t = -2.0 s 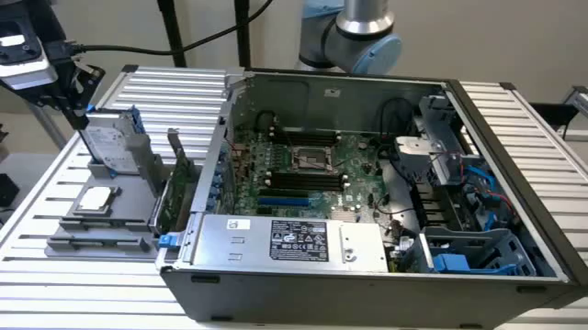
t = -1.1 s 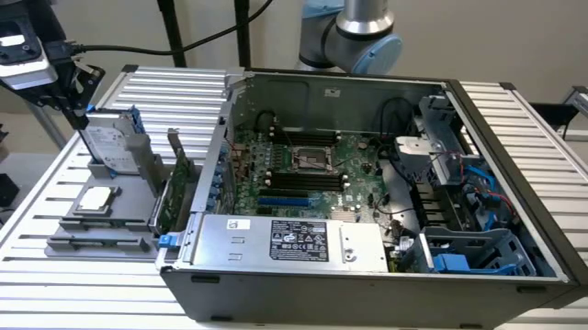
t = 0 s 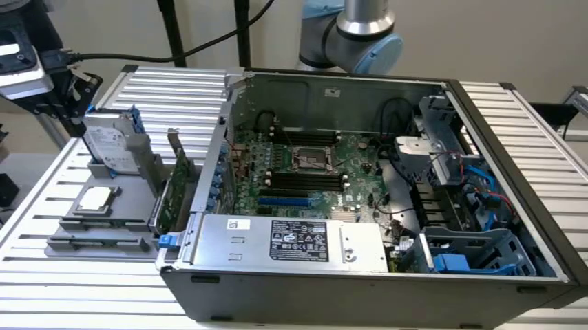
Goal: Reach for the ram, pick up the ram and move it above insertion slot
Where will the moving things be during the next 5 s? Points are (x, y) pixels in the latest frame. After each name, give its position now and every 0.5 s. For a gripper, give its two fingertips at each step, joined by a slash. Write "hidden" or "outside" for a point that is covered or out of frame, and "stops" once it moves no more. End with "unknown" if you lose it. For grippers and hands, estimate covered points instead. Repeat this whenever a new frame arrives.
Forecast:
gripper: (80, 133)/(80, 133) (78, 142)/(77, 142) (75, 153)/(75, 153) (73, 163)/(73, 163) (72, 174)/(71, 174) (71, 185)/(70, 185) (71, 191)/(71, 191) stops

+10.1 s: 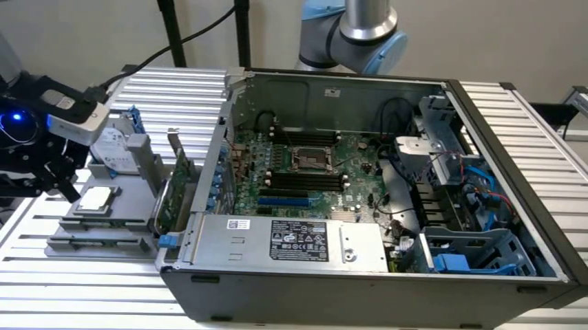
gripper: (72, 197)/(72, 197) (72, 198)/(72, 198) (73, 199)/(72, 199) (73, 200)/(73, 200) (73, 201)/(73, 201) (74, 202)/(74, 202) (75, 204)/(75, 204) (75, 204)/(75, 205) (78, 199)/(72, 211) (82, 201)/(73, 216) (84, 205)/(76, 221)

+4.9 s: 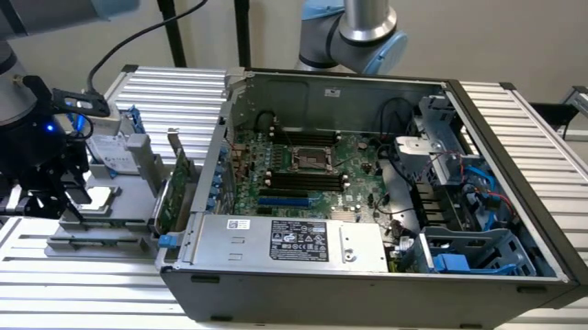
gripper: (84, 204)/(75, 220) (86, 209)/(77, 225) (88, 213)/(80, 229) (90, 217)/(82, 233) (92, 222)/(84, 238) (94, 225)/(86, 241) (96, 229)/(89, 244) (98, 232)/(91, 247) stops

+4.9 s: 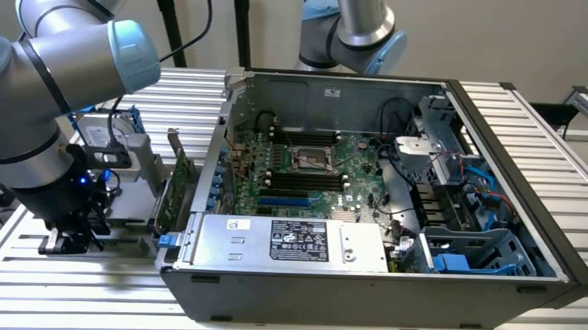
green RAM module: (99, 243) (99, 243) (99, 243) (99, 243) (99, 243) (99, 243) (99, 243) (99, 242) (97, 241) (91, 235) (84, 227)
gripper: (101, 235)/(94, 251) (102, 236)/(95, 251) (102, 237)/(96, 251) (103, 239)/(98, 249) (102, 241)/(100, 246) (101, 243)/(100, 245) (101, 243)/(100, 245) (101, 243)/(100, 245) (100, 241)/(99, 243) (96, 235)/(95, 237) (90, 227)/(89, 229)

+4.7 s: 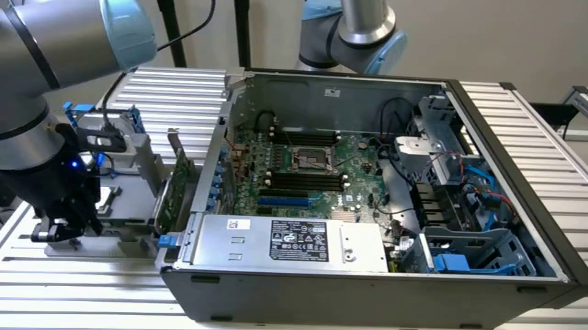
green RAM module: (88, 232) (81, 224) (75, 215) (72, 204) (70, 192) (78, 182) (85, 172) (100, 160) (115, 148) (129, 136) (138, 128)
gripper: (93, 232)/(92, 234) (88, 224)/(86, 226) (84, 215)/(82, 217) (80, 205)/(79, 207) (78, 194)/(77, 197) (85, 184)/(84, 186) (95, 172)/(94, 175) (107, 160)/(106, 162) (120, 147)/(119, 149) (136, 134)/(135, 137) (155, 128)/(155, 131)

